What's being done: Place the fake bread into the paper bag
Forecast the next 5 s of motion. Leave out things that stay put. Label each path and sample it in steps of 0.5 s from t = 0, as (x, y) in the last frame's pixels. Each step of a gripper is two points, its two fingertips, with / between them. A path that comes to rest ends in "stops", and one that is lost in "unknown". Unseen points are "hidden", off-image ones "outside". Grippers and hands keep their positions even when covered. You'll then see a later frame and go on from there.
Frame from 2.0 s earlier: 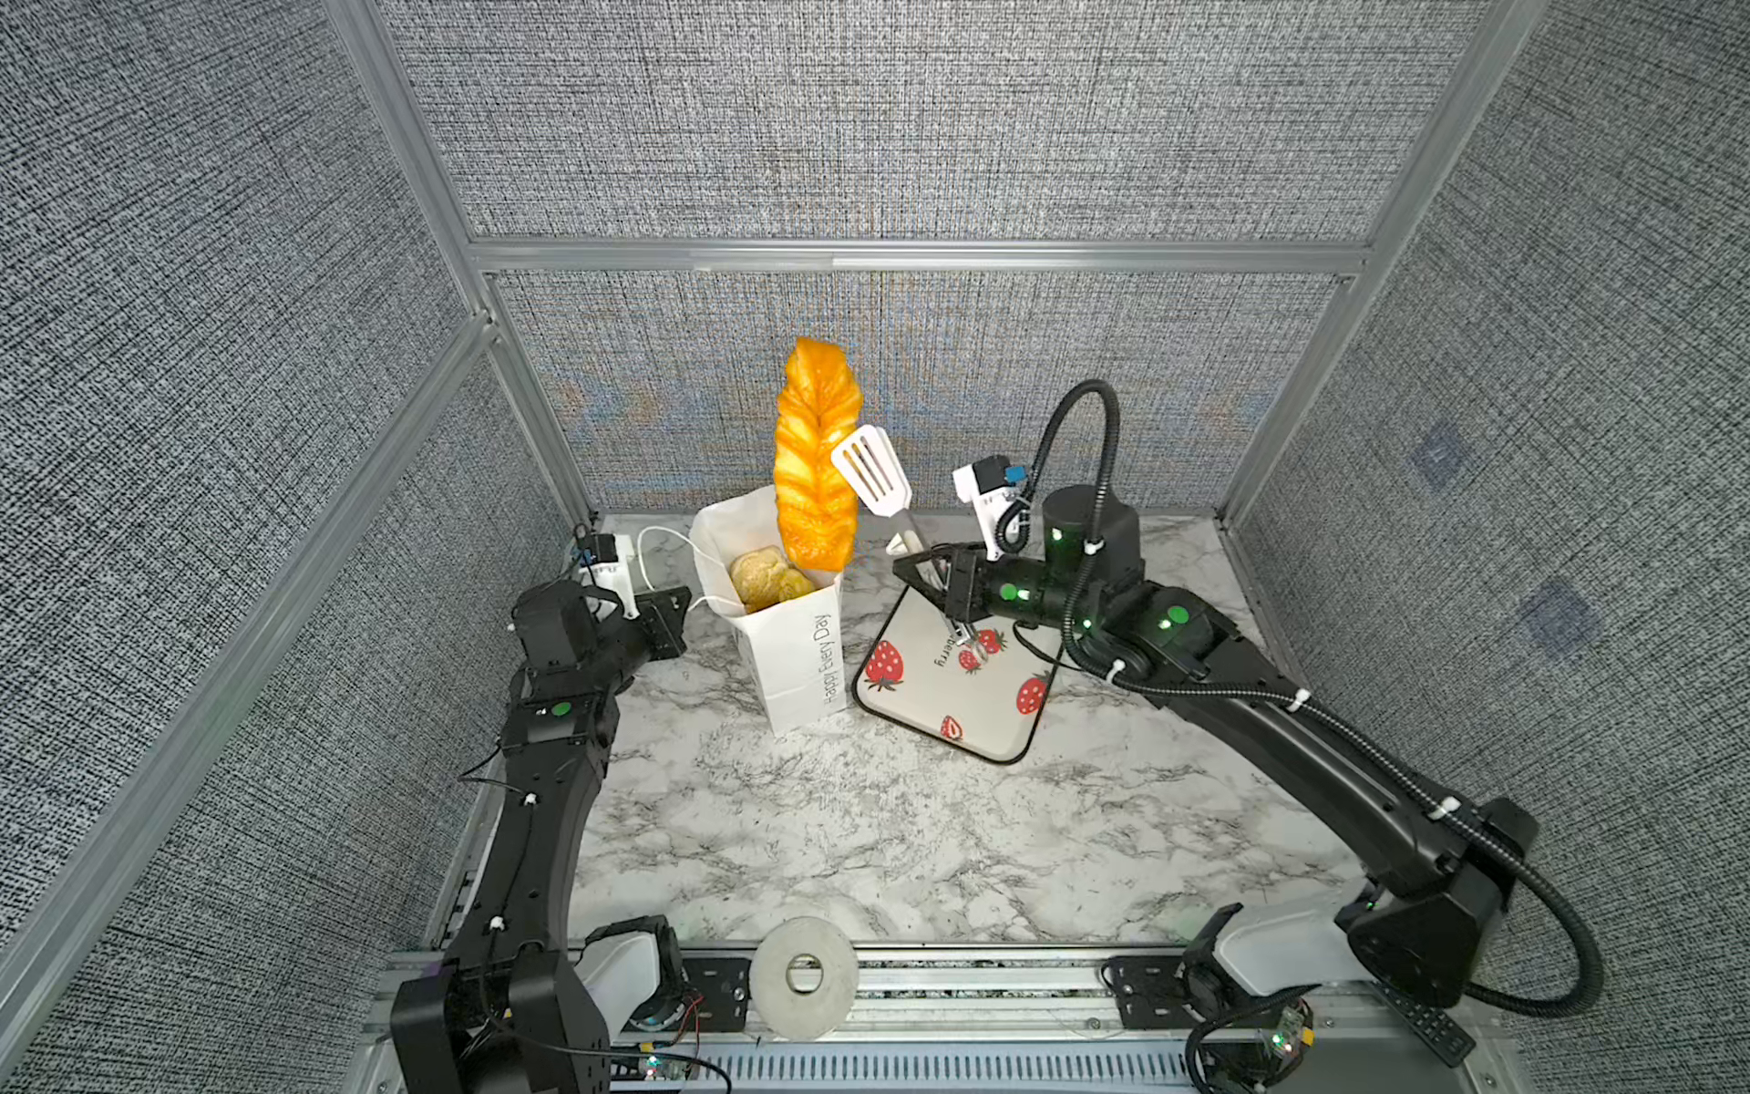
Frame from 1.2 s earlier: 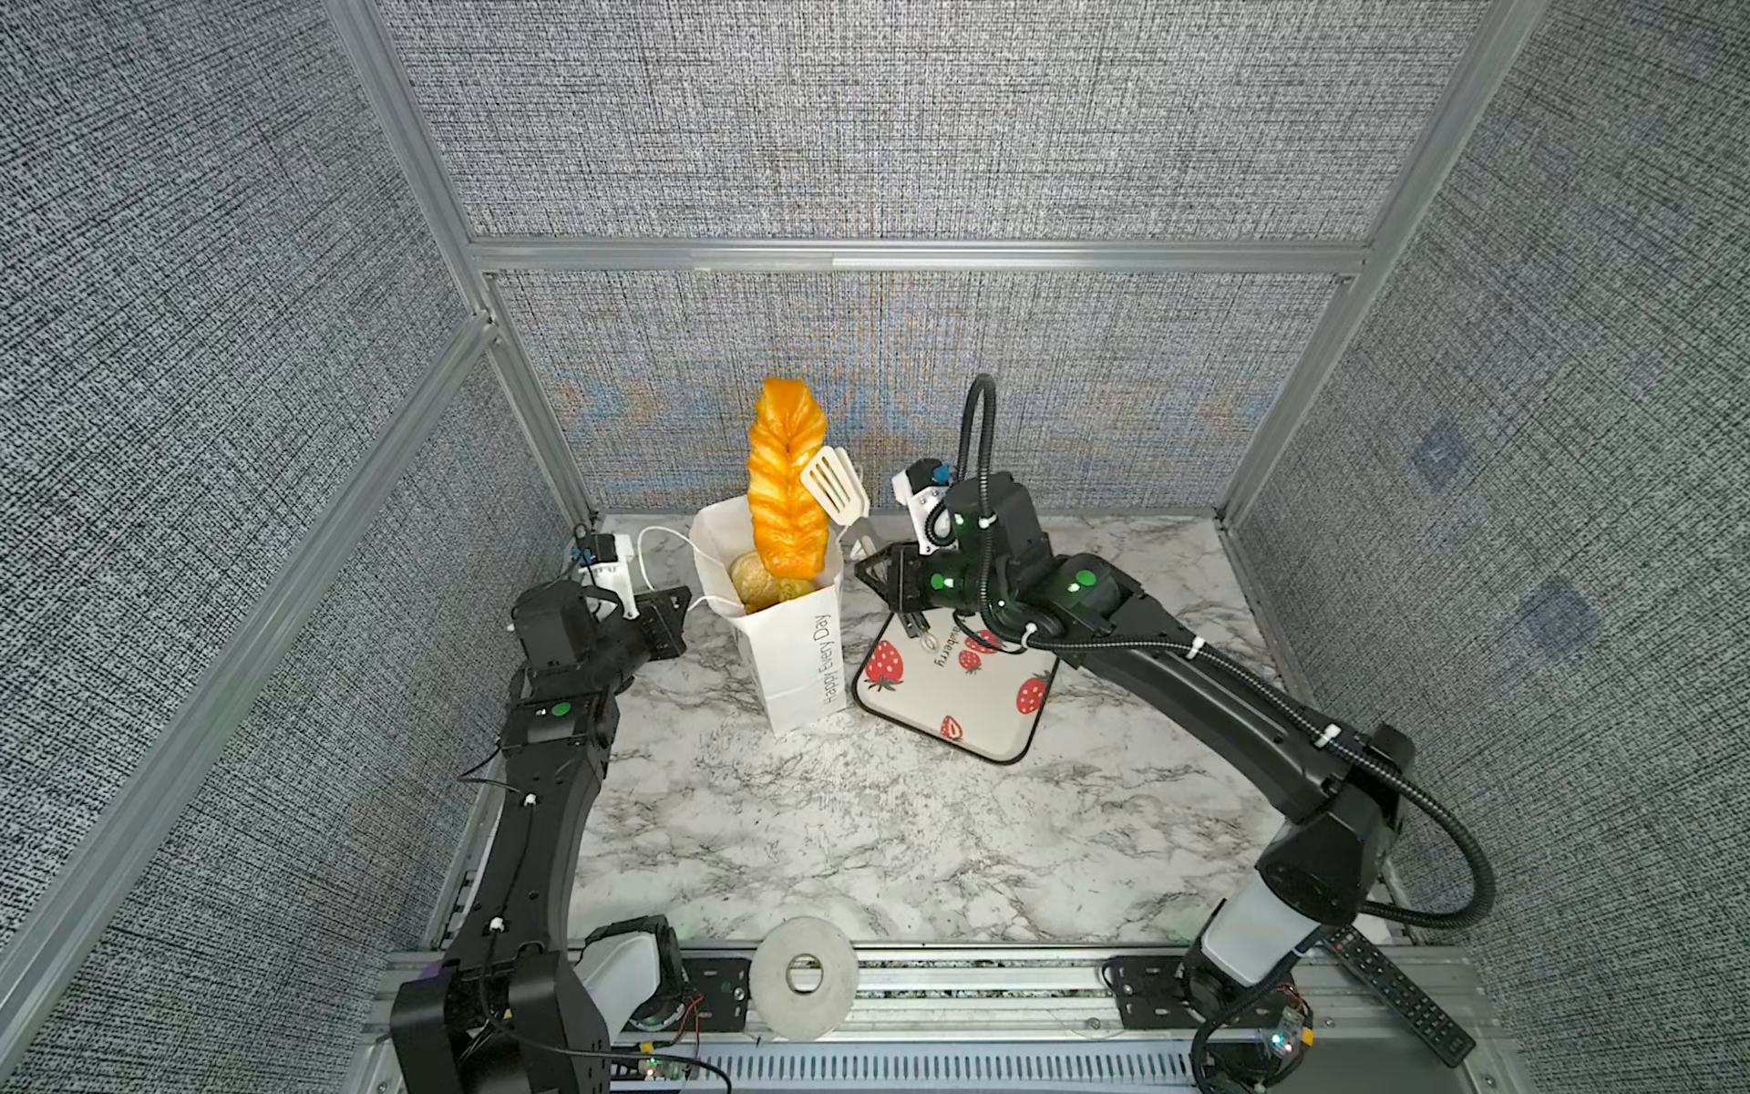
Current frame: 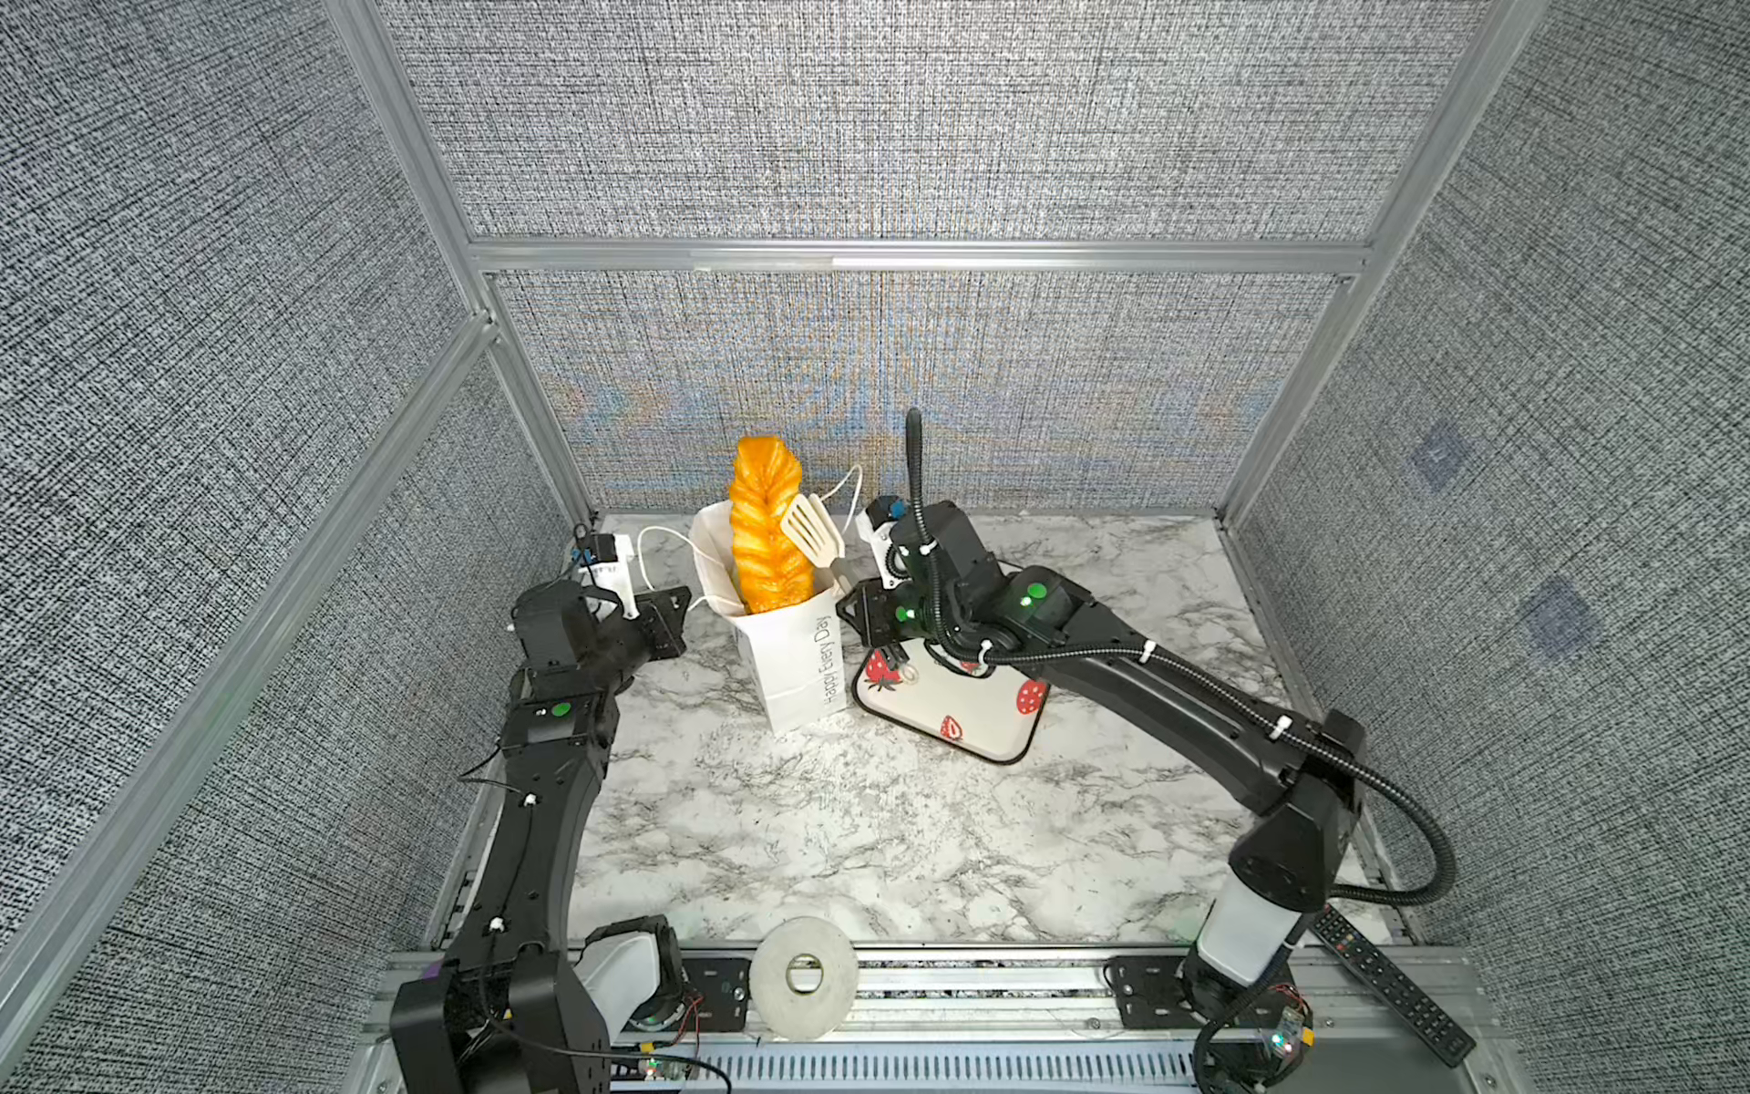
white slotted tongs: (845, 572) (852, 578) (857, 575) (872, 574) (949, 567) (1044, 570) (1103, 597) (1128, 630) (1127, 652) stops
left gripper: (686, 593)/(689, 604) (686, 593)/(689, 604) (686, 593)/(689, 604) (686, 593)/(689, 604) (676, 570)/(699, 571) (648, 580)/(712, 575) (628, 639)/(696, 621) (611, 663)/(672, 644) (605, 675)/(660, 653) stops
right gripper: (837, 607)/(864, 588) (839, 614)/(876, 593) (842, 613)/(884, 591) (856, 613)/(900, 591) (933, 605)/(977, 588) (1022, 604)/(1072, 591) (1079, 625)/(1131, 614) (1106, 652)/(1153, 646) (1102, 677)/(1151, 674) (1095, 673)/(1145, 676) (1090, 669)/(1139, 676)

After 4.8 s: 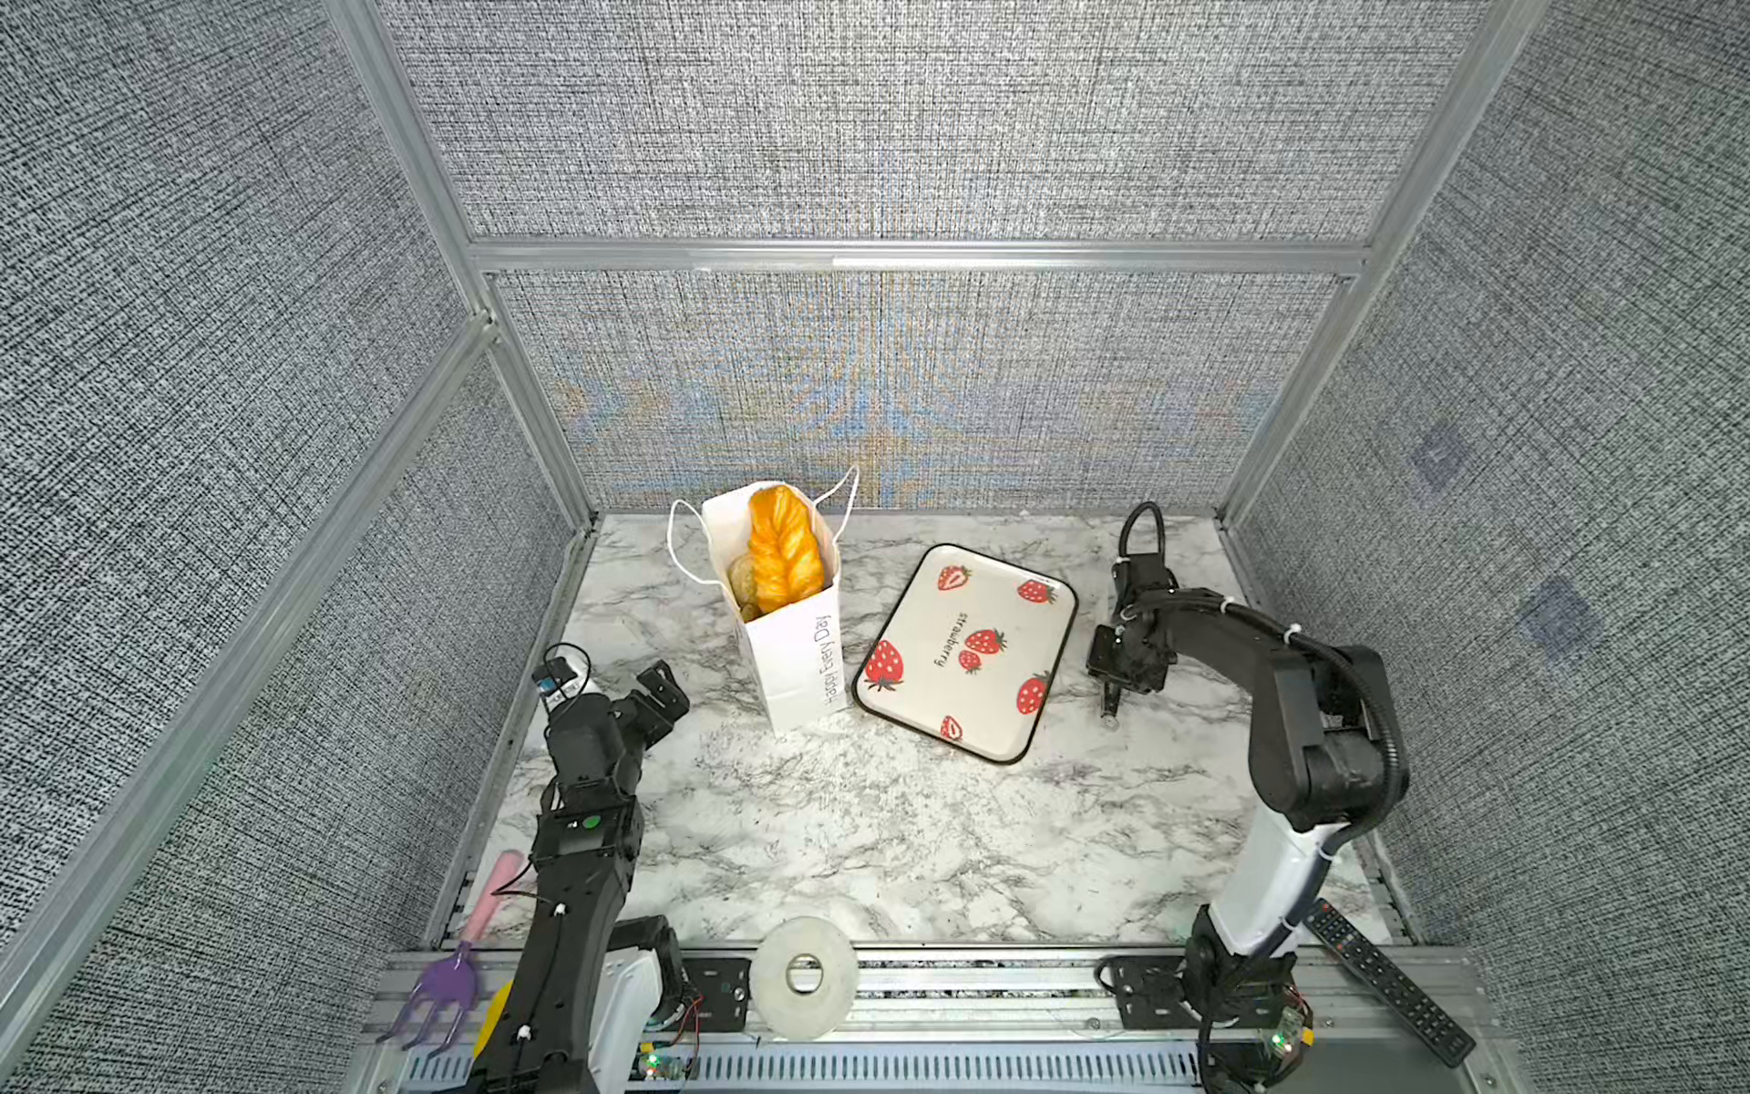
left gripper: (607, 686)/(664, 662) (607, 686)/(667, 662) (606, 686)/(666, 661) (605, 680)/(666, 657) (615, 667)/(684, 654) (620, 668)/(702, 663) (618, 674)/(703, 667) (624, 673)/(707, 666) stops
right gripper: (1091, 670)/(1140, 676) (1087, 666)/(1141, 676) (1079, 660)/(1155, 677) (1083, 651)/(1163, 669) (1097, 645)/(1174, 661) (1111, 664)/(1191, 671) (1121, 678)/(1205, 678) stops

